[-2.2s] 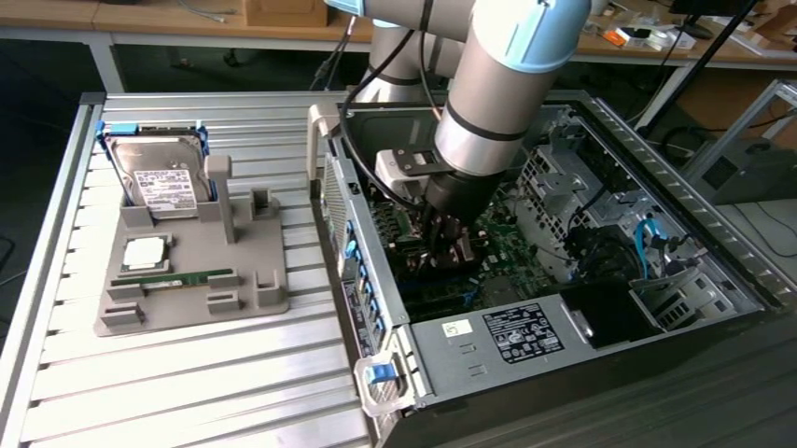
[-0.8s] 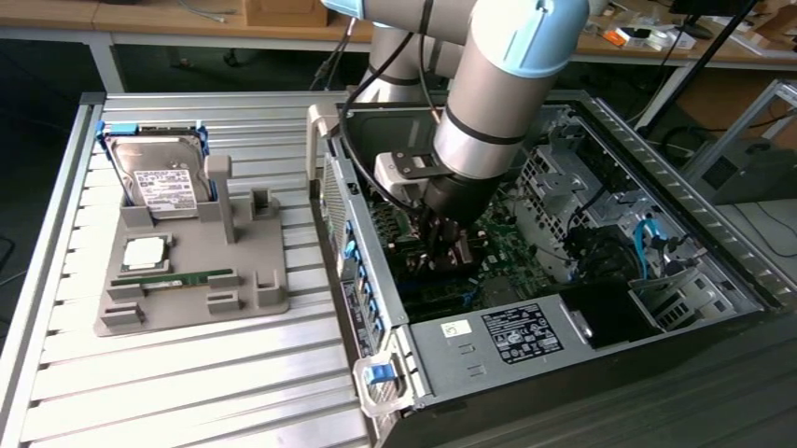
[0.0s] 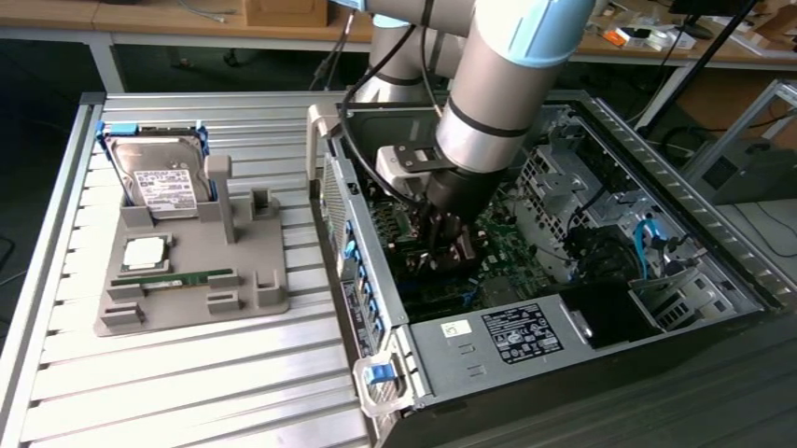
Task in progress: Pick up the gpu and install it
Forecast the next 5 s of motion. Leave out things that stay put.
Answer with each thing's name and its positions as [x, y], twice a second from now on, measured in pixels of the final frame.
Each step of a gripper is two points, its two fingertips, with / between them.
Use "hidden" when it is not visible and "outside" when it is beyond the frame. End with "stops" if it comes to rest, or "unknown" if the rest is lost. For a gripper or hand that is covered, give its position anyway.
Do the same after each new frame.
gripper: [420, 250]/[429, 270] [424, 239]/[431, 255] [426, 237]/[429, 244] [440, 238]/[441, 239] [454, 237]/[454, 237] [468, 236]/[468, 237] [482, 235]/[483, 236] [490, 234]/[490, 235] [490, 235]/[490, 235] [485, 235]/[485, 236] [469, 238]/[469, 238]

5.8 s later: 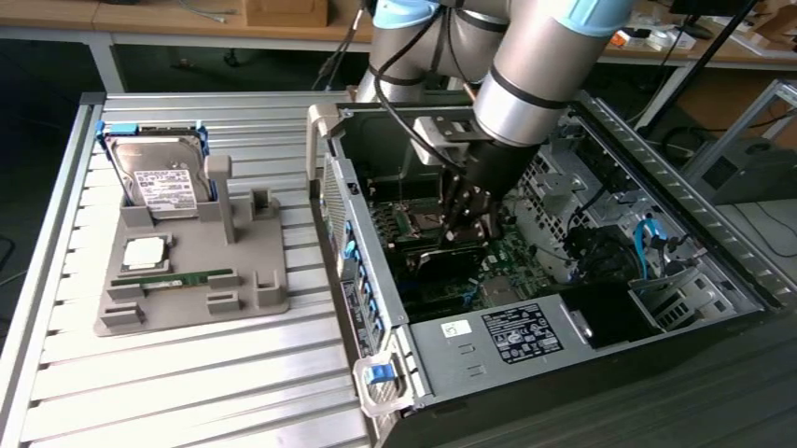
gripper: [442, 242]/[442, 243] [423, 247]/[423, 247] [412, 250]/[412, 251] [412, 252]/[412, 253] [412, 255]/[412, 256] [412, 256]/[412, 256] [414, 255]/[415, 255] [415, 254]/[415, 255] [414, 253]/[414, 253] [415, 249]/[415, 250] [417, 243]/[417, 243]

